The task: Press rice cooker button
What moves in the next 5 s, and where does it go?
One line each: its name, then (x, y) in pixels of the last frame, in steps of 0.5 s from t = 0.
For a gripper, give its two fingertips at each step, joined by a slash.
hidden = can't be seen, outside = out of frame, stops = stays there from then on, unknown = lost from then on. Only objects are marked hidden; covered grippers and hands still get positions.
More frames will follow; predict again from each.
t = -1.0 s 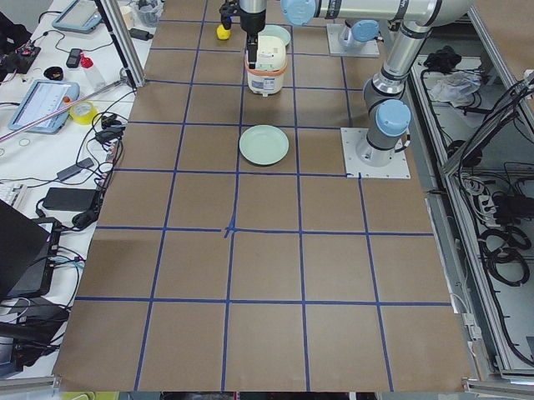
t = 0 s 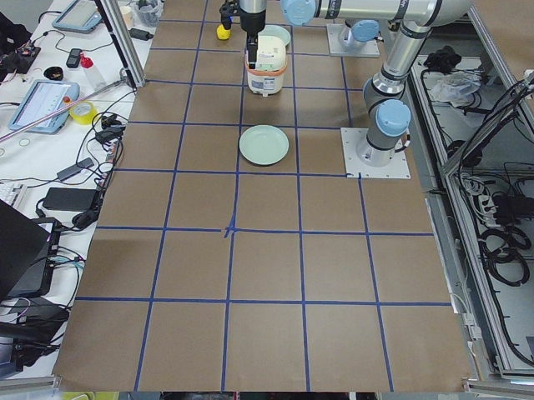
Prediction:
right gripper: (254, 21)/(254, 18) (254, 21)/(254, 19) (256, 21)/(256, 20) (259, 23)/(259, 21) (262, 25)/(262, 23) (264, 29)/(264, 27) (266, 33)/(266, 31) (267, 36)/(267, 34) stops

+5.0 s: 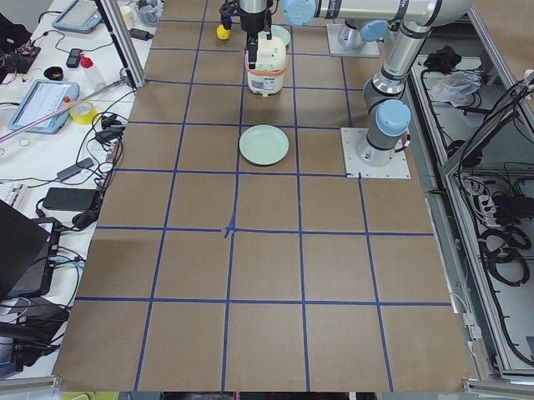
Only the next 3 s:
right gripper: (270, 39)/(270, 38) (268, 35)/(268, 34) (266, 31)/(266, 30) (265, 28)/(265, 26) (259, 24)/(259, 22) (254, 21)/(254, 19) (254, 21)/(254, 19)

